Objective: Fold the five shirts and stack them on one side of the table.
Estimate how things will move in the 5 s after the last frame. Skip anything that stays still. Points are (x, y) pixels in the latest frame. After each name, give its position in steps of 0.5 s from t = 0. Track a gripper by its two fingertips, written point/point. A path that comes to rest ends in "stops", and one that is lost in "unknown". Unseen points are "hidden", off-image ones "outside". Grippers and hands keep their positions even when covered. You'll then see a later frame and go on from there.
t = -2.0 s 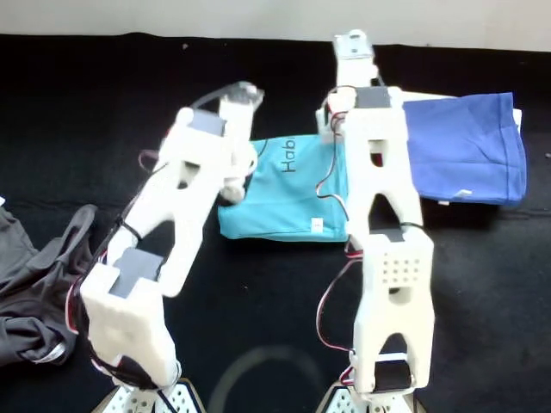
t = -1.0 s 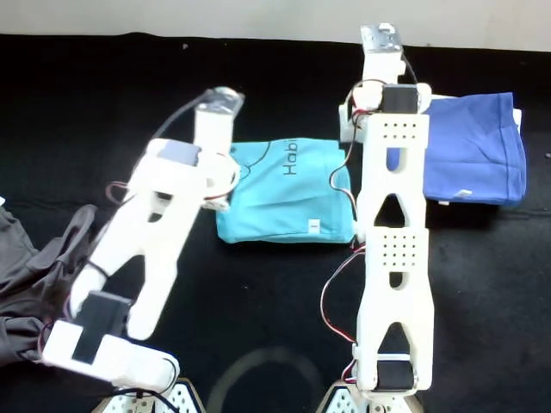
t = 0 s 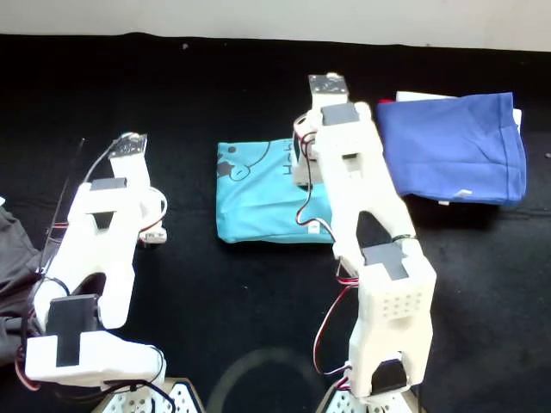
turquoise printed shirt: (285, 191) (298, 178) (312, 165) (325, 152) (402, 138) (449, 135) (451, 146) stops
left gripper: (147, 247)/(160, 248) (148, 250)/(161, 250) (149, 253)/(162, 253) (150, 256)/(163, 256) (150, 256)/(163, 256) (150, 256)/(163, 256) (150, 256)/(163, 256) (116, 243)/(136, 241) (58, 238)/(86, 230) (8, 252)/(43, 236) (39, 252)/(64, 244)
right gripper: (308, 191)/(334, 188) (320, 175)/(341, 173) (332, 159)/(347, 158) (344, 143)/(354, 143) (425, 141)/(435, 143) (476, 144)/(486, 147) (481, 152)/(494, 156) (480, 137)/(500, 143) (453, 134)/(477, 139) (403, 164)/(427, 166) (383, 210)/(405, 209)

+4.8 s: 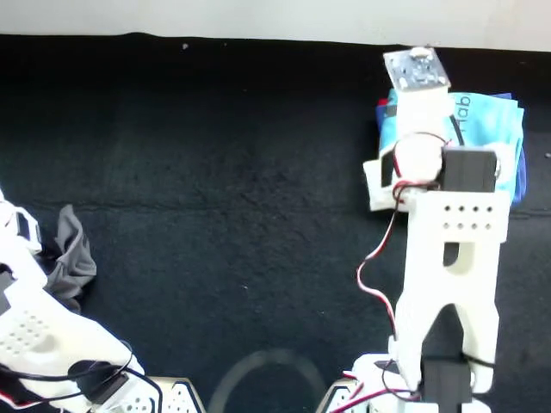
dark gray printed shirt: (33, 291) (41, 281) (116, 237) (158, 240) (164, 250) (164, 246) (164, 245) (166, 243) (166, 240) (167, 238) (220, 212)
left gripper: (21, 265)/(57, 253) (67, 231)/(74, 231) (171, 196)/(178, 198) (215, 197)/(239, 204) (170, 197)/(207, 203) (107, 191)/(144, 190) (84, 197)/(121, 193) (87, 196)/(124, 192) (93, 195)/(131, 192) (100, 194)/(138, 191) (115, 186)/(153, 187)
right gripper: (387, 198)/(410, 198) (377, 228)/(398, 226) (371, 243)/(390, 241) (369, 247)/(388, 244) (331, 246)/(356, 239) (288, 250)/(316, 240) (285, 251)/(303, 243) (298, 233)/(307, 230) (312, 218)/(321, 215) (326, 202)/(335, 200) (403, 118)/(412, 115)

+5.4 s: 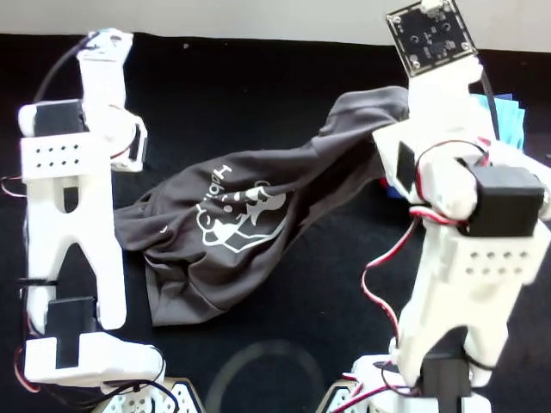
dark gray printed shirt: (239, 208) (231, 243) (234, 246) (237, 243) (231, 228) (245, 189) (263, 158) (250, 210) (246, 239) (236, 246) (234, 256)
left gripper: (108, 174)/(146, 174) (156, 170)/(193, 174) (222, 175)/(257, 183) (240, 187)/(268, 195) (188, 163)/(202, 166) (162, 119)/(172, 120) (155, 102)/(164, 103) (152, 200)/(161, 202) (136, 268)/(157, 272) (76, 251)/(107, 251) (121, 237)/(157, 242)
right gripper: (409, 118)/(419, 115) (380, 238)/(389, 234) (373, 281)/(383, 277) (389, 268)/(399, 265) (395, 208)/(405, 205) (415, 113)/(426, 111) (441, 57)/(451, 55) (384, 128)/(394, 125) (367, 219)/(377, 216) (362, 256)/(371, 253) (362, 256)/(371, 253)

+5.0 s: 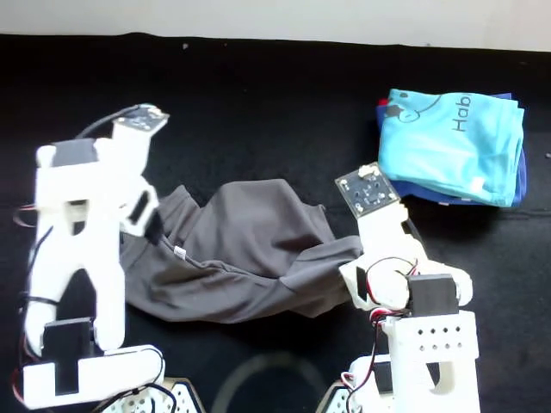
dark gray printed shirt: (234, 256) (234, 256) (234, 256) (234, 253) (234, 255) (234, 255) (234, 255) (245, 229) (264, 206) (276, 207) (278, 223)
left gripper: (121, 237)/(157, 242) (138, 231)/(175, 235) (133, 233)/(170, 237) (135, 220)/(146, 223) (130, 221)/(155, 229) (134, 228)/(158, 236) (139, 237)/(163, 243) (129, 188)/(144, 191) (133, 173)/(144, 174) (140, 199)/(155, 203) (145, 237)/(165, 248)
right gripper: (362, 256)/(371, 253) (362, 256)/(371, 253) (362, 256)/(371, 253) (362, 256)/(371, 253) (362, 256)/(371, 253) (362, 256)/(371, 253) (362, 256)/(371, 253) (389, 200)/(399, 198) (426, 139)/(436, 138) (436, 135)/(447, 135) (426, 172)/(437, 171)

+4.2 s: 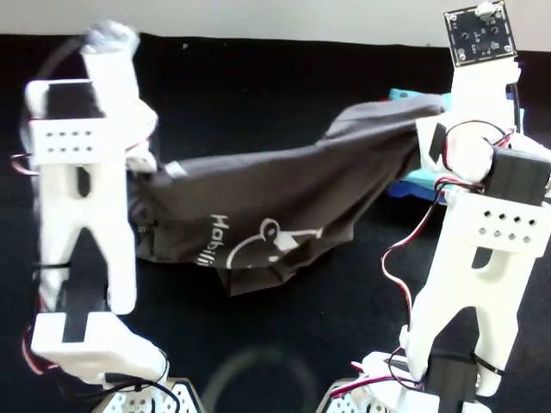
dark gray printed shirt: (274, 198) (277, 214) (280, 229) (281, 236) (281, 236) (281, 235) (283, 216) (286, 185) (298, 169) (296, 176) (276, 211)
left gripper: (138, 176)/(149, 176) (142, 214)/(159, 221) (146, 253)/(169, 265) (162, 284)/(190, 298) (174, 301)/(203, 312) (181, 295)/(198, 300) (162, 239)/(172, 242) (126, 158)/(135, 160) (85, 155)/(97, 157) (52, 155)/(66, 157) (87, 174)/(98, 177)
right gripper: (443, 114)/(453, 114) (432, 150)/(443, 149) (422, 186)/(433, 185) (418, 200)/(429, 200) (418, 200)/(429, 200) (415, 202)/(426, 201) (429, 165)/(441, 164) (456, 102)/(469, 100) (494, 75)/(513, 70) (504, 67)/(523, 64) (420, 116)/(436, 111)

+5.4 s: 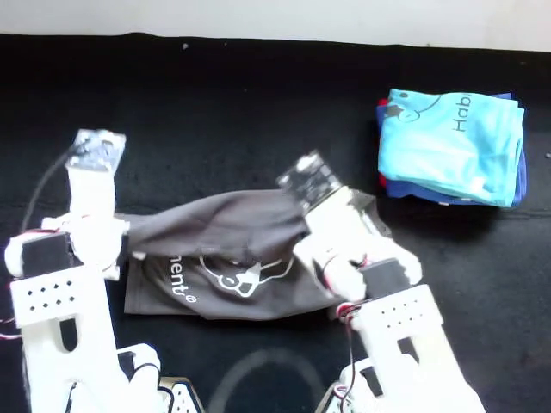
left gripper: (118, 243)/(127, 244) (121, 250)/(130, 252) (123, 257)/(133, 259) (123, 257)/(133, 259) (123, 257)/(133, 259) (123, 257)/(133, 259) (122, 256)/(132, 257) (122, 254)/(131, 256) (121, 254)/(131, 256) (116, 246)/(126, 248) (104, 225)/(114, 228)
right gripper: (303, 238)/(313, 233) (303, 245)/(313, 240) (303, 251)/(313, 247) (295, 283)/(317, 272) (288, 305)/(313, 288) (291, 313)/(317, 296) (306, 332)/(327, 315) (297, 322)/(321, 305) (303, 325)/(319, 313) (316, 307)/(328, 300) (337, 254)/(348, 248)

